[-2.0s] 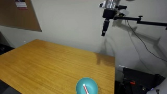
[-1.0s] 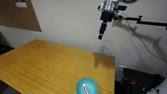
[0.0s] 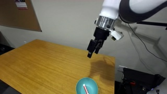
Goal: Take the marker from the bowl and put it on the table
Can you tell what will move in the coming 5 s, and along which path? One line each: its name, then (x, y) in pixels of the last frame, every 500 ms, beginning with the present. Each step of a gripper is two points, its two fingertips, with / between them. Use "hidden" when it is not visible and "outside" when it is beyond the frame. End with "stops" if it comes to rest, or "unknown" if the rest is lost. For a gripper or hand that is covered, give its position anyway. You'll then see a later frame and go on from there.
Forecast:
gripper: (95, 53)/(89, 57) (95, 60)/(88, 64) (95, 60)/(88, 64) (96, 65)/(87, 70) (95, 69)/(86, 75) (93, 74)/(83, 80) (94, 78)/(84, 84) (92, 81)/(82, 87) (91, 82)/(82, 86) (92, 84)/(83, 88) (92, 85)/(83, 90)

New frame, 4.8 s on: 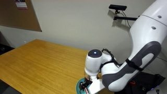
red and white marker: (86, 90) (86, 90) hidden hidden hidden hidden hidden hidden hidden (88, 78) (92, 70)
gripper: (93, 84)/(83, 89) (91, 85)/(82, 90) (90, 85)/(81, 90) (89, 86)/(81, 90) (88, 87)/(82, 90) (88, 87)/(82, 91) (86, 89)/(84, 90) (85, 88)/(83, 89) (84, 82)/(81, 83) (87, 74)/(85, 75) (92, 67)/(90, 67)

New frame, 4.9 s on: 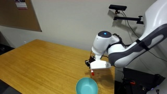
red and white marker: (92, 70) (94, 67) (96, 65) (98, 64) (99, 64) (98, 67) (98, 71) stops
gripper: (92, 67)/(90, 67) (94, 65)/(93, 65) (97, 64)/(95, 64) (99, 64)/(97, 63) (100, 63)/(98, 63) (101, 64)/(97, 63) (103, 64)/(95, 61) (103, 63)/(95, 61) (103, 60)/(94, 58) (104, 59)/(95, 56) (105, 57)/(95, 55)

